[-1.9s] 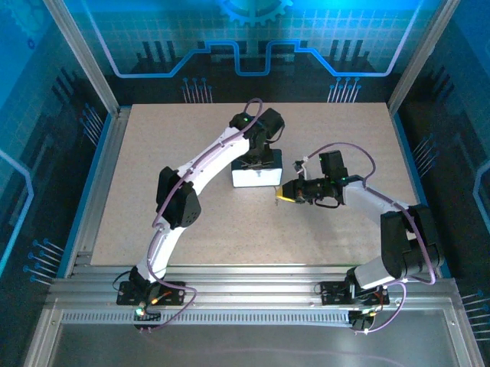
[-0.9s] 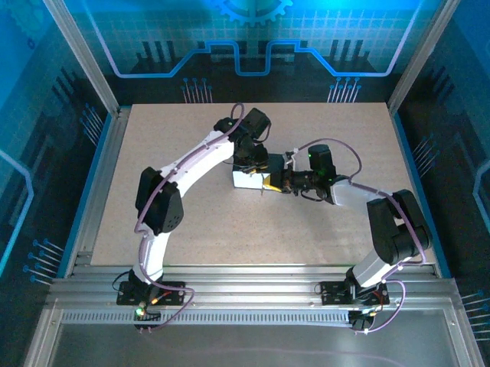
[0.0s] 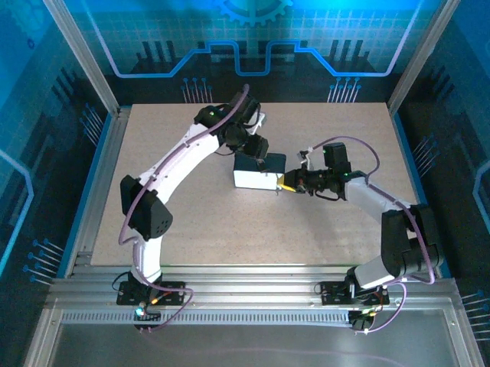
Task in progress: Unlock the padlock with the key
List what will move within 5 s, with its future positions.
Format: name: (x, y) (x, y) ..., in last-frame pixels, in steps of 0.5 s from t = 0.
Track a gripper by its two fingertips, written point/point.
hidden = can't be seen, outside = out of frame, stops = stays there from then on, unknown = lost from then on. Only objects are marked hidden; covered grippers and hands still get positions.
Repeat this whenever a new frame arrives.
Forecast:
dark box with white side: (260, 171) (260, 171) (260, 171) (260, 171) (261, 172) (263, 178) stops
keys on a ring: (277, 186) (281, 193) (285, 200) (284, 200) (283, 200) (284, 200) (284, 199) (283, 201) stops
robot's left gripper: (249, 149)/(262, 153) (260, 145)/(257, 163) (265, 159)/(256, 173) (268, 160)/(259, 174) (269, 166)/(262, 176) (276, 178)/(272, 185) (279, 176)/(273, 187) (272, 160)/(265, 175) (269, 160)/(261, 173) (272, 169)/(265, 180) (272, 173)/(267, 179)
robot's right gripper: (279, 183)/(279, 183) (282, 193)/(282, 193) (286, 197)/(286, 197) (285, 198)/(285, 198) (284, 198)/(284, 198) (282, 198)/(282, 198) (286, 197)/(286, 197) (285, 199)/(285, 199) stops

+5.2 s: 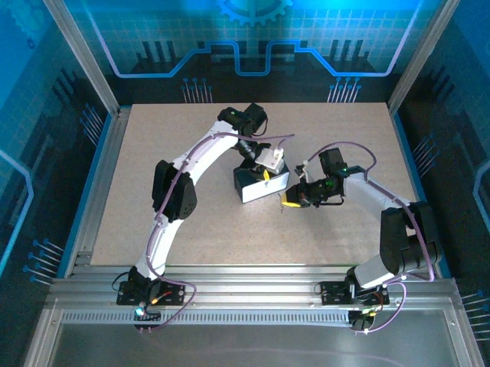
dark box with white side: (261, 180) (260, 183) (259, 186) (259, 187) (258, 187) (257, 188) (256, 189) stops
keys on a ring: (281, 203) (279, 202) (277, 201) (276, 200) (275, 200) (274, 199) (272, 198) (270, 198) (269, 197) (269, 197) (270, 193)
robot's left gripper: (272, 173)/(268, 179) (268, 181)/(265, 186) (269, 179)/(264, 191) (268, 173)/(261, 188) (266, 180)/(260, 189) (265, 183)/(260, 192) (265, 183)/(260, 191) (265, 183)/(260, 191) (264, 183)/(259, 191) stops
robot's right gripper: (282, 201)/(282, 201) (277, 189)/(277, 189) (277, 197)/(277, 197) (277, 200)/(277, 200) (277, 198)/(277, 198) (275, 195)/(275, 195) (273, 195)/(273, 195) (271, 196)/(271, 196) (271, 195)/(271, 195) (270, 193)/(270, 193) (271, 187)/(271, 187)

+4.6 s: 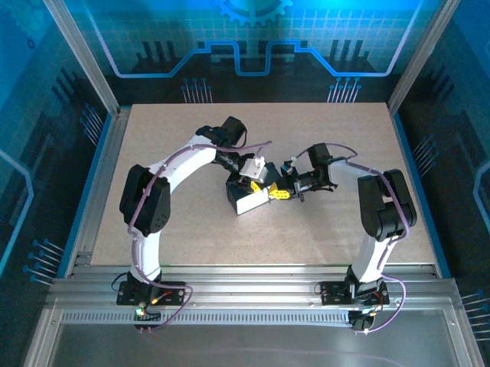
dark box with white side: (254, 188) (253, 187) (253, 187) (253, 187) (241, 192) (242, 191) (257, 180) (261, 177) stops
small metal padlock: hidden hidden hidden hidden (239, 183) (241, 181) (256, 169) hidden hidden hidden hidden
keys on a ring: (269, 196) (270, 193) (271, 194) (271, 196) (255, 206) (268, 203) (273, 205) (278, 203) (283, 199) (289, 196) (288, 196)
robot's left gripper: (264, 181)/(259, 190) (264, 179)/(259, 189) (265, 175)/(260, 190) (260, 164)/(264, 171) (213, 180)/(227, 178) (202, 200)/(217, 195) (223, 180)/(231, 177) (231, 152)/(245, 155) (257, 164)/(270, 160) (256, 175)/(271, 166) (262, 179)/(275, 171)
robot's right gripper: (270, 192)/(270, 192) (271, 188)/(271, 188) (272, 188)/(272, 188) (273, 195)/(273, 195) (255, 204)/(255, 204) (270, 201)/(270, 201) (275, 204)/(275, 204) (287, 201)/(287, 201) (293, 193)/(293, 193) stops

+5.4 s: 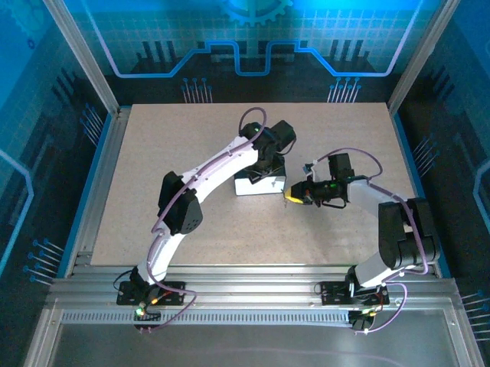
keys on a ring: (285, 198) (279, 199) (273, 203) (265, 189) (263, 183) (273, 181) (269, 181) stops
robot's right gripper: (286, 195)/(286, 195) (281, 197)/(281, 197) (275, 201)/(275, 201) (267, 185)/(267, 185) (265, 180)/(265, 180) (274, 178)/(274, 178) (271, 178)/(271, 178) stops

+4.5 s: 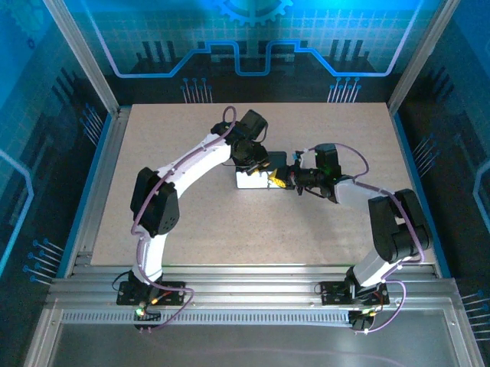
keys on a ring: (268, 180) (268, 179) (268, 178) (267, 177) (266, 174) (268, 173) (268, 172) (269, 171) (270, 170) (273, 172) (274, 174)
robot's left gripper: (257, 170)/(264, 166) (258, 170)/(265, 165) (257, 169)/(264, 165) (258, 168)/(264, 164) (257, 167)/(263, 162) (257, 167)/(263, 162) (257, 167)/(263, 162) (249, 165)/(257, 159) (227, 145)/(239, 141) (236, 141)/(248, 141) (243, 157)/(252, 157)
robot's right gripper: (271, 177)/(271, 177) (270, 175)/(270, 175) (270, 175)/(270, 175) (270, 174)/(270, 174) (269, 171)/(269, 171) (271, 170)/(271, 170) (271, 168)/(271, 168) (270, 168)/(270, 168) (274, 167)/(274, 167) (272, 168)/(272, 168) (278, 171)/(278, 171)

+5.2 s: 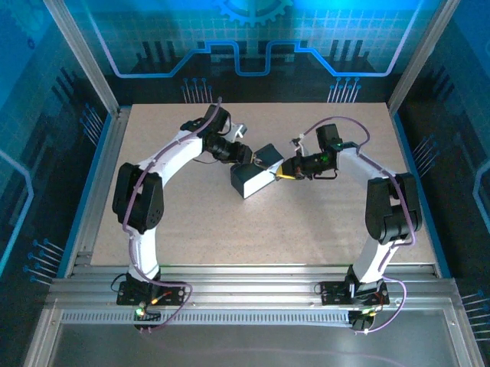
keys on a ring: (274, 175) (277, 177) (280, 176) (274, 174) (268, 173) (264, 172) (261, 171) (260, 171) (261, 171) (263, 168) (263, 164)
robot's left gripper: (242, 161)/(251, 161) (244, 147)/(253, 151) (259, 137)/(264, 140) (260, 161)/(266, 159) (255, 161)/(261, 159) (254, 164)/(259, 162) (254, 166)/(258, 165) (255, 166)/(257, 165) (256, 166)/(257, 166) (258, 161)/(258, 161) (258, 158)/(258, 157)
robot's right gripper: (278, 174)/(278, 174) (282, 174)/(282, 174) (282, 173)/(282, 173) (272, 170)/(272, 170) (270, 167)/(270, 167) (265, 166)/(265, 166) (262, 165)/(262, 165) (260, 165)/(260, 165) (259, 165)/(260, 166) (265, 165)/(267, 168) (267, 158)/(269, 161)

